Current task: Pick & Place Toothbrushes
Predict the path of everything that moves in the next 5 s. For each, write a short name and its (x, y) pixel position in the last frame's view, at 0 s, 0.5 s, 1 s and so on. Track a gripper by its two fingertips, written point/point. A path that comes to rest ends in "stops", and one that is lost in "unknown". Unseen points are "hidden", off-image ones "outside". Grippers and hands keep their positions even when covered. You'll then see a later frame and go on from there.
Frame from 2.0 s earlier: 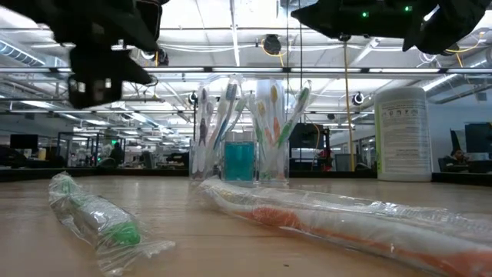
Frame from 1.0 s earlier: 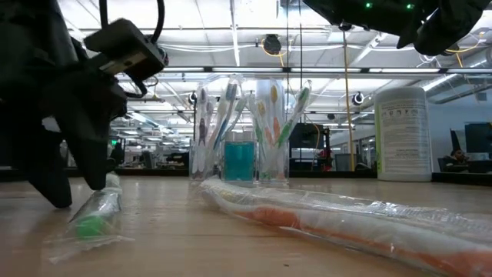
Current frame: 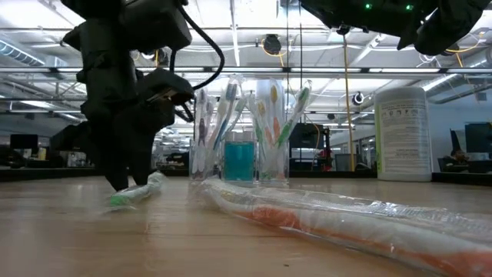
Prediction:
wrapped green and white toothbrush: (137, 192) (137, 188) (137, 185) (146, 184) (152, 184) (151, 184) (151, 184) (151, 184) (151, 184) (150, 183) (138, 180)
robot's left gripper: (113, 194)/(130, 188) (117, 186)/(130, 184) (125, 184)/(135, 182) (147, 178)/(148, 178) (171, 170)/(172, 170) (187, 162)/(187, 162) (201, 122)/(201, 121) (203, 84)/(204, 84) (195, 108)/(197, 107) (181, 165)/(189, 165) (179, 184)/(182, 185)
robot's right gripper: outside/(301, 4) (292, 6)/(297, 12) (285, 18)/(287, 27) (284, 45)/(285, 57) (288, 61)/(289, 72) (290, 68)/(292, 79) (290, 69)/(292, 80) (291, 72)/(293, 83) (291, 80)/(294, 89) stops

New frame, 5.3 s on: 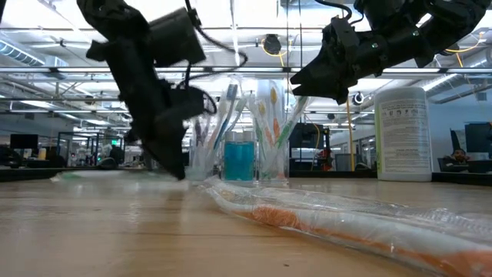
wrapped green and white toothbrush: (127, 176) (163, 105) (179, 105) (195, 104) (204, 113) (203, 130) (203, 135) (204, 134) stops
robot's left gripper: (181, 178)/(181, 178) (201, 87)/(202, 87) (208, 37)/(208, 37) (207, 40)/(207, 40) (221, 73)/(221, 73) (214, 102)/(214, 102) (213, 109)/(214, 109) (208, 93)/(219, 93) (207, 76)/(218, 76) (196, 58)/(204, 55) (202, 43)/(209, 37)
robot's right gripper: (292, 81)/(295, 90) (292, 81)/(294, 90) (292, 81)/(295, 90) (290, 76)/(293, 86) (288, 72)/(292, 81) (288, 73)/(292, 82) (288, 72)/(292, 81) (287, 64)/(290, 74) (288, 53)/(289, 64) (251, 55)/(253, 71) (275, 113)/(280, 144)

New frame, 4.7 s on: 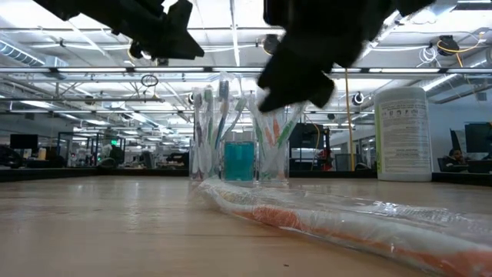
wrapped orange and white toothbrush: (346, 226) (346, 226) (346, 226) (343, 224) (273, 141) (264, 58) (264, 97) (264, 119) (264, 125) (265, 132) (265, 133)
robot's left gripper: (195, 56)/(204, 53) (200, 20)/(204, 10) outside outside outside outside outside stops
robot's right gripper: (260, 82)/(263, 103) (271, 129)/(276, 161) (242, 170)/(254, 194) (237, 195)/(240, 201) (222, 111)/(222, 111) (262, 33)/(262, 33) (263, 69)/(263, 69) (266, 93)/(266, 93) (266, 95)/(266, 95) (256, 109)/(256, 109) (261, 115)/(263, 114)

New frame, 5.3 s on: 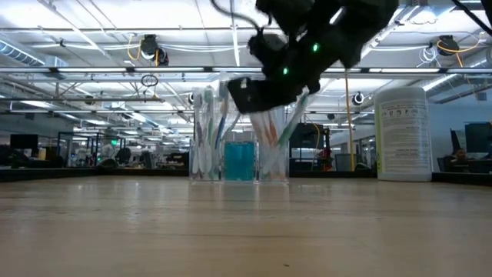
wrapped green and white toothbrush: (286, 131) (286, 131) (286, 131) (286, 131) (286, 131) (286, 131) (284, 131) (275, 132) stops
robot's right gripper: (254, 110)/(261, 108) (236, 78)/(245, 79) (228, 104)/(229, 105) (233, 110)/(233, 110) (239, 99)/(239, 99) (294, 88)/(294, 88) (309, 120)/(309, 120) (285, 109)/(285, 109) (279, 121)/(279, 121) (285, 106)/(285, 106) (291, 87)/(291, 87)

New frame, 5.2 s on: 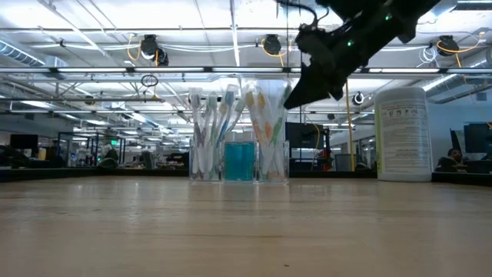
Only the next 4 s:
wrapped green and white toothbrush: (276, 132) (275, 133) (274, 135) (281, 135) (285, 135) stops
robot's left gripper: outside outside outside outside outside outside (96, 12)/(89, 5) (104, 36)/(100, 29) (108, 34)/(101, 28)
robot's right gripper: (288, 103)/(288, 103) (276, 119)/(276, 119) (272, 130)/(272, 130) (272, 100)/(272, 100) (308, 24)/(308, 24) outside (396, 15)/(396, 15) (401, 23)/(401, 23) (399, 47)/(399, 47)

